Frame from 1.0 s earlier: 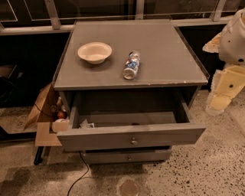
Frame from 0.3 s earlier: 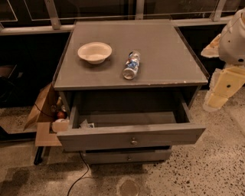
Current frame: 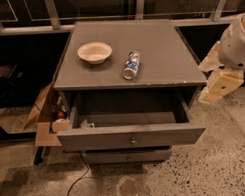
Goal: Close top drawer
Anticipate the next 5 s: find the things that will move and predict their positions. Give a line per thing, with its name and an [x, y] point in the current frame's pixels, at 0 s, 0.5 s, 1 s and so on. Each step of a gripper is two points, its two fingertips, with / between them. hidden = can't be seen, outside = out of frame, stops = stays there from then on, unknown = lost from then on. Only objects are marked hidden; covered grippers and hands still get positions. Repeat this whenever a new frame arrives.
robot gripper with yellow fingers: [199, 68]/[202, 101] [191, 93]/[191, 103] [180, 113]/[180, 117] [174, 130]/[174, 135] [173, 136]/[172, 141] [173, 138]/[172, 142] [171, 140]/[171, 144] [170, 141]/[170, 145] [170, 140]/[170, 144] [168, 137]/[168, 141] [165, 133]/[165, 137]

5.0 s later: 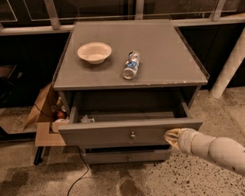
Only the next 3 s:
gray top drawer: [131, 121] [130, 117] [130, 113] [129, 109] stops
robot gripper with yellow fingers: [165, 133]/[165, 137] [162, 128]/[161, 132] [157, 124]/[157, 127] [153, 119]/[152, 123] [151, 118]/[150, 121] [152, 123]/[151, 126] [158, 134]/[158, 137]

